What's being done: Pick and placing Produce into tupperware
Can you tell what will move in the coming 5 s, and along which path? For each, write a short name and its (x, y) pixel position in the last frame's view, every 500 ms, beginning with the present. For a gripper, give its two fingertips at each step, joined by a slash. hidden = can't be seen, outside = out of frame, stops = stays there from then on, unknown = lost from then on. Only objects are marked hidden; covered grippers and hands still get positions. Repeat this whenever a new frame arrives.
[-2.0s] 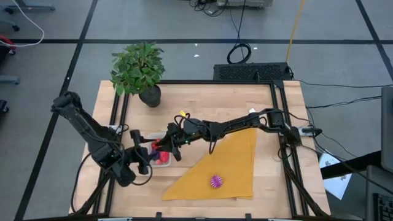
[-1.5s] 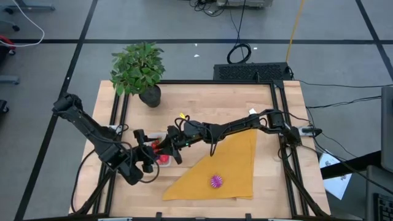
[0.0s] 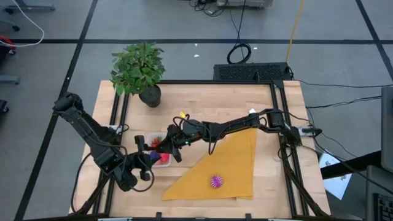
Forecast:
robot's left gripper: (160, 148)/(161, 157) (159, 147)/(160, 154) (159, 148)/(160, 153) (158, 148)/(159, 154) (153, 149)/(154, 154) (153, 149)/(155, 153) (155, 145)/(157, 150) (155, 147)/(157, 151) (154, 145)/(157, 151) (153, 143)/(156, 154) (145, 153)/(147, 164)
robot's right gripper: (156, 150)/(156, 146) (156, 151)/(156, 147) (156, 151)/(156, 147) (155, 151)/(155, 147) (156, 152)/(155, 147) (156, 152)/(156, 147) (157, 153)/(156, 148) (157, 154)/(157, 149) (157, 154)/(157, 149) (158, 154)/(157, 149) (186, 164)/(184, 159)

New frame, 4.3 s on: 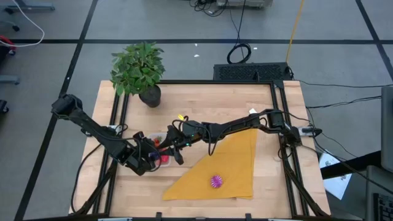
robot's left gripper: (154, 143)/(158, 153) (147, 147)/(149, 159) (147, 155)/(148, 167) (148, 154)/(149, 166) (148, 154)/(149, 166) (147, 157)/(148, 169) (145, 165)/(144, 177) stops
robot's right gripper: (157, 154)/(157, 149) (168, 154)/(166, 148) (210, 176)/(208, 170) (208, 172)/(208, 166) (218, 168)/(219, 163) (229, 172)/(231, 167) (231, 186)/(234, 181) (226, 186)/(229, 181) (222, 183)/(224, 177) (219, 185)/(220, 179) (218, 188)/(219, 182)

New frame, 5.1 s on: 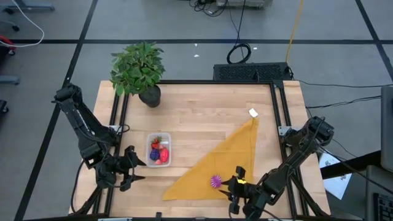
robot's right gripper: (219, 189)/(220, 183) (218, 196)/(219, 188) (217, 204)/(218, 185) (217, 191)/(219, 173) (212, 192)/(213, 174) (212, 187)/(215, 170) stops

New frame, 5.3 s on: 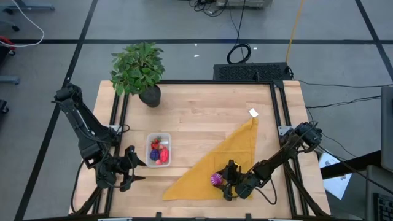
purple striped toy onion: (217, 179) (213, 180) (200, 173) (179, 163) (160, 158) (154, 161) (154, 161) (154, 158) stops
robot's left gripper: (146, 166)/(145, 178) (146, 166)/(145, 178) (146, 166)/(145, 178) (147, 166)/(145, 178) (148, 164)/(146, 177) (148, 158)/(146, 171) (151, 154)/(150, 166) (155, 149)/(154, 162) (157, 152)/(155, 164) (160, 151)/(158, 164) (160, 153)/(158, 166)
robot's right gripper: (213, 184)/(215, 174) (211, 186)/(213, 175) (201, 177)/(202, 166) (178, 166)/(179, 155) (154, 165)/(155, 153) (152, 169)/(154, 159) (151, 165)/(153, 156) (151, 163)/(153, 155) stops

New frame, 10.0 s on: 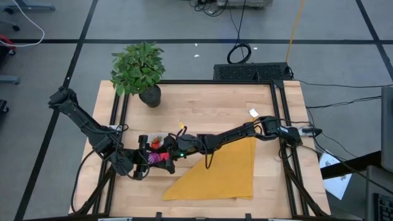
purple striped toy onion: (154, 158) (154, 157) (153, 156) (153, 152) (158, 147) (163, 143) stops
robot's left gripper: (159, 152)/(158, 164) (159, 151)/(158, 163) (158, 150)/(157, 161) (156, 146)/(156, 157) (160, 142)/(162, 152) (164, 140)/(166, 148) (163, 139)/(167, 148) (163, 139)/(166, 150) (159, 143)/(159, 156) (143, 154)/(137, 170) (146, 145)/(144, 161)
robot's right gripper: (151, 165)/(153, 153) (153, 163)/(155, 151) (158, 162)/(159, 148) (169, 161)/(169, 146) (171, 157)/(170, 141) (172, 157)/(171, 141) (173, 161)/(172, 145) (174, 162)/(172, 145) (174, 162)/(173, 146) (188, 169)/(182, 150) (229, 168)/(221, 150)

